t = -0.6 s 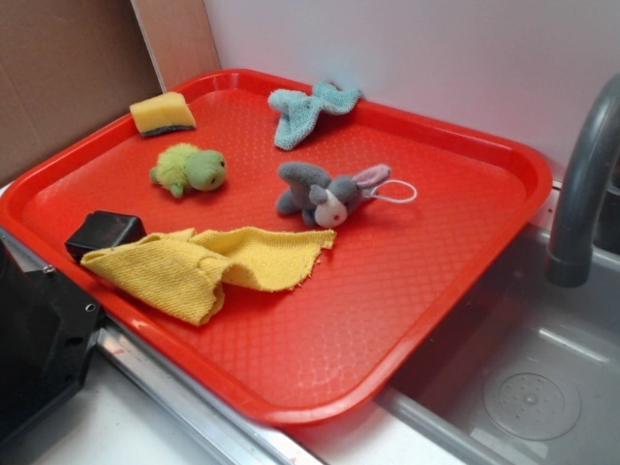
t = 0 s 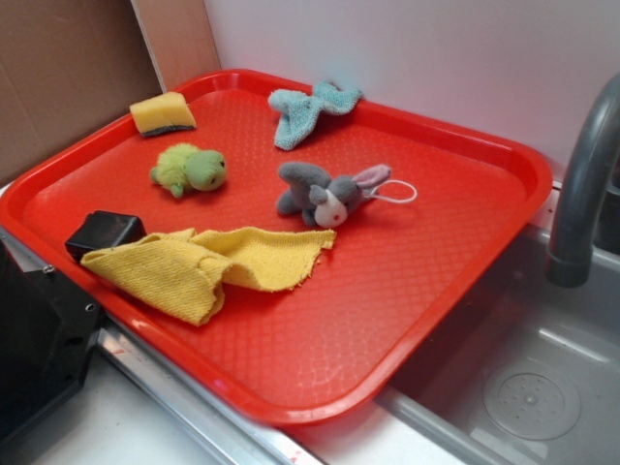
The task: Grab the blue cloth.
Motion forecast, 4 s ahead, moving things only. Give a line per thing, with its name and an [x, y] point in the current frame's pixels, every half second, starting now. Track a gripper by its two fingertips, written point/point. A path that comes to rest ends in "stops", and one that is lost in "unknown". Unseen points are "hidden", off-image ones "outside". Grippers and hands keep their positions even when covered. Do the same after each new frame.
light blue cloth: [310, 110] [310, 110] [310, 110] [310, 110] [310, 110] [313, 113] [284, 89] [217, 35] hidden
robot's right gripper: outside [185, 33]/[226, 55] [188, 36]/[228, 57] [241, 67]/[286, 92] [262, 100]/[307, 116] [315, 112]/[351, 128] [305, 108]/[322, 116] [202, 23]/[214, 28] outside

